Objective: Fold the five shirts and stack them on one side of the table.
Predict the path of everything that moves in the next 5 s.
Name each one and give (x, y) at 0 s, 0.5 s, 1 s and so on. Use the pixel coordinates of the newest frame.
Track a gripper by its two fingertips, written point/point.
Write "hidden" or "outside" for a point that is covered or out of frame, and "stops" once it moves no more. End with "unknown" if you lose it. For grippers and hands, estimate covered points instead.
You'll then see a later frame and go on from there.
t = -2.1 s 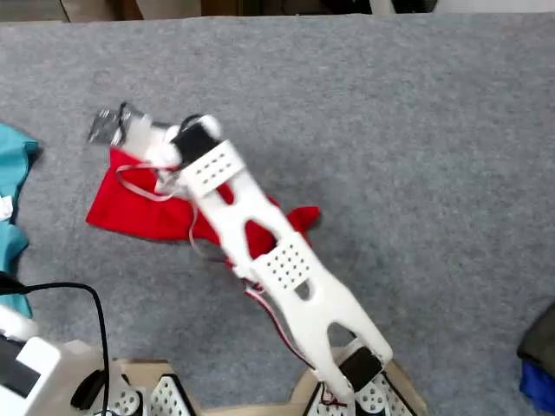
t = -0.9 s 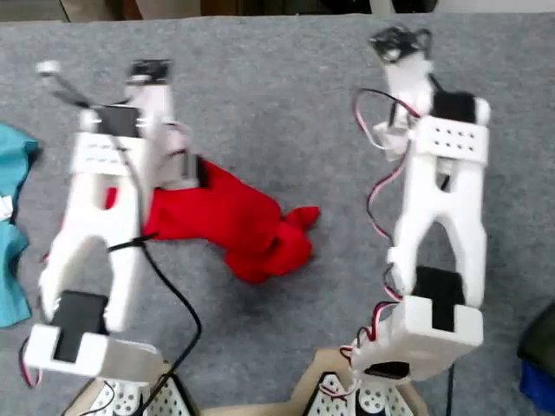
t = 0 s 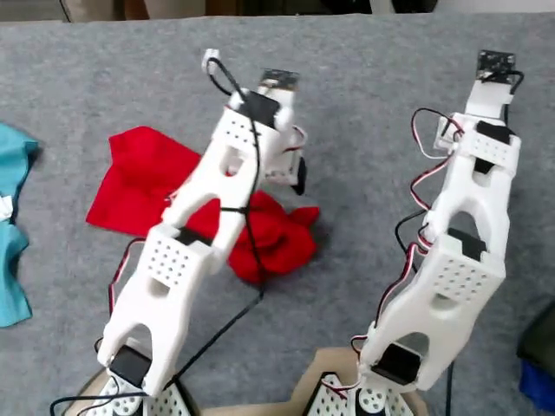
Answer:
red t-shirt: (198, 205) (198, 205) (198, 205) (198, 205) (198, 204) (198, 201) (195, 197) (191, 194) stops
left gripper: (260, 191)/(300, 194) (256, 196)/(279, 204) (259, 201)/(282, 209) (270, 208)/(288, 214) (267, 206)/(276, 210) (231, 155)/(240, 157) (179, 126)/(188, 126) (116, 111)/(125, 110) (119, 119)/(128, 118) (122, 128)/(131, 127) (123, 131)/(132, 130)
right gripper: (444, 151)/(454, 153) (446, 149)/(456, 151) (446, 149)/(456, 151) (446, 149)/(456, 151) (446, 149)/(456, 151) (446, 149)/(456, 151) (417, 161)/(429, 156) (369, 182)/(382, 165) (337, 217)/(344, 191) (306, 253)/(305, 217) (293, 254)/(291, 224)

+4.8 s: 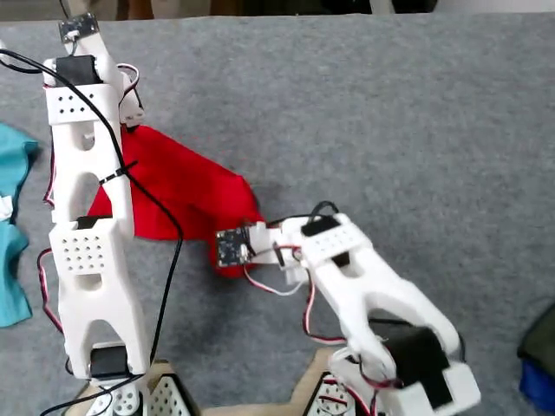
red t-shirt: (189, 198) (189, 197) (194, 191) (210, 168) (284, 133) (309, 149) (279, 176) (258, 195) (252, 192) (252, 176) (252, 160)
left gripper: (123, 131)/(132, 130) (123, 131)/(132, 130) (121, 126)/(129, 125) (108, 101)/(116, 99) (80, 88)/(90, 83) (49, 97)/(60, 92) (52, 96)/(64, 92) (91, 107)/(102, 104) (119, 102)/(129, 99) (124, 80)/(134, 78) (128, 59)/(138, 56)
right gripper: (292, 263)/(290, 224) (294, 242)/(295, 222) (305, 206)/(307, 198) (328, 116)/(335, 107) (465, 46)/(476, 38) (513, 32)/(526, 27) (467, 22)/(481, 15) (389, 61)/(400, 56) (350, 73)/(359, 68) (352, 43)/(361, 39) (354, 14)/(363, 10)

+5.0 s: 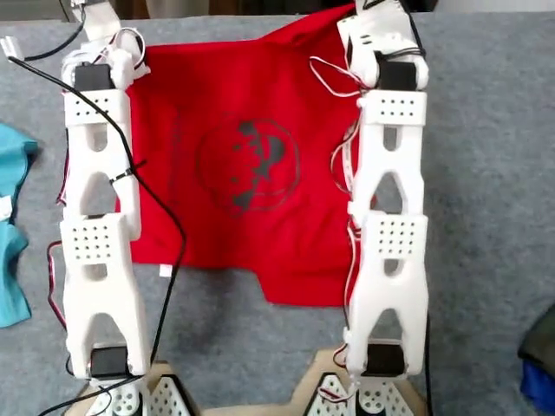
red t-shirt: (252, 160) (253, 171) (253, 188) (254, 187) (257, 173) (253, 180) (247, 193) (244, 203) (243, 211) (243, 216) (243, 218)
left gripper: (128, 59)/(138, 56) (139, 78)/(149, 76) (142, 107)/(151, 105) (140, 103)/(150, 101) (145, 75)/(154, 73) (135, 90)/(145, 88) (119, 116)/(128, 114) (117, 134)/(127, 132) (125, 160)/(135, 159) (136, 198)/(146, 197) (131, 209)/(140, 208)
right gripper: (354, 14)/(363, 10) (343, 46)/(352, 42) (331, 94)/(340, 88) (346, 96)/(354, 90) (372, 68)/(381, 62) (364, 80)/(373, 73) (350, 102)/(358, 95) (352, 137)/(361, 130) (355, 188)/(364, 181) (356, 231)/(364, 224) (356, 267)/(364, 260)

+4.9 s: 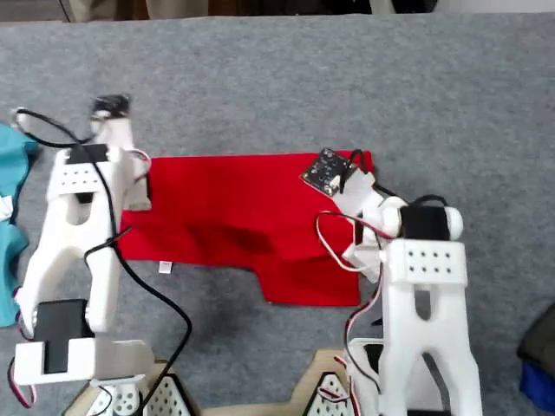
left gripper: (132, 208)/(141, 208) (127, 211)/(136, 210) (119, 212)/(144, 207) (120, 186)/(152, 179) (134, 181)/(156, 176) (135, 202)/(148, 200) (132, 211)/(158, 203) (118, 213)/(144, 205) (117, 214)/(129, 212) (116, 214)/(130, 212) (114, 214)/(133, 210)
right gripper: (356, 263)/(364, 256) (356, 286)/(364, 279) (355, 302)/(369, 281) (357, 285)/(377, 260) (350, 223)/(370, 204) (335, 174)/(355, 159) (330, 162)/(349, 149) stops

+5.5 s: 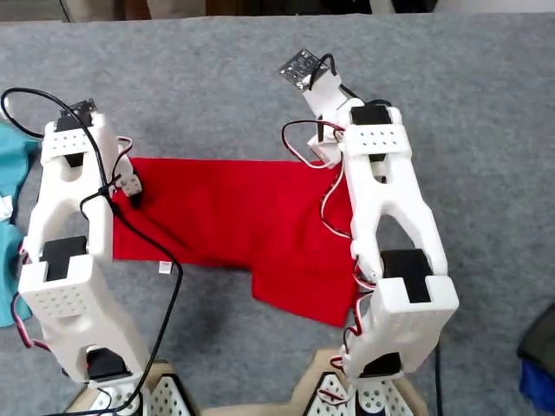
left gripper: (113, 214)/(137, 208) (115, 219)/(128, 217) (113, 236)/(123, 236) (114, 215)/(124, 214) (121, 209)/(129, 207) (119, 224)/(128, 223) (122, 226)/(132, 224) (127, 249)/(137, 248) (126, 256)/(137, 256) (126, 256)/(137, 256) (129, 224)/(140, 223)
right gripper: (330, 162)/(349, 149) (330, 162)/(349, 149) (330, 162)/(349, 149) (330, 162)/(349, 149) (330, 162)/(349, 149) (330, 162)/(349, 149) (279, 177)/(297, 161) (255, 187)/(271, 172) (253, 180)/(268, 167) (258, 173)/(272, 161) (290, 163)/(304, 152)

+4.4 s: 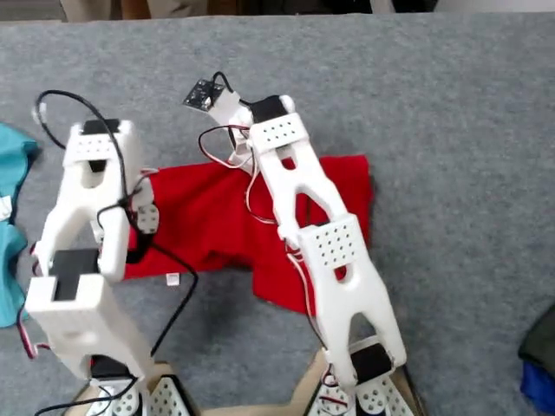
red t-shirt: (244, 227) (241, 224) (238, 222) (234, 217) (232, 216) (232, 216) (232, 216) (232, 216) (232, 216) (232, 216) (236, 221)
left gripper: (125, 263)/(136, 263) (128, 230)/(139, 230) (132, 198)/(142, 197) (133, 174)/(143, 173) (146, 153)/(162, 152) (131, 130)/(155, 127) (124, 131)/(151, 124) (130, 167)/(149, 163) (108, 196)/(125, 194) (102, 202)/(118, 200) (98, 203)/(113, 201)
right gripper: (251, 175)/(265, 163) (283, 165)/(298, 154) (316, 155)/(330, 144) (336, 159)/(351, 149) (345, 141)/(360, 131) (354, 146)/(370, 132) (336, 224)/(345, 202) (309, 286)/(313, 260) (298, 308)/(301, 283) (294, 311)/(296, 293) (300, 312)/(303, 299)

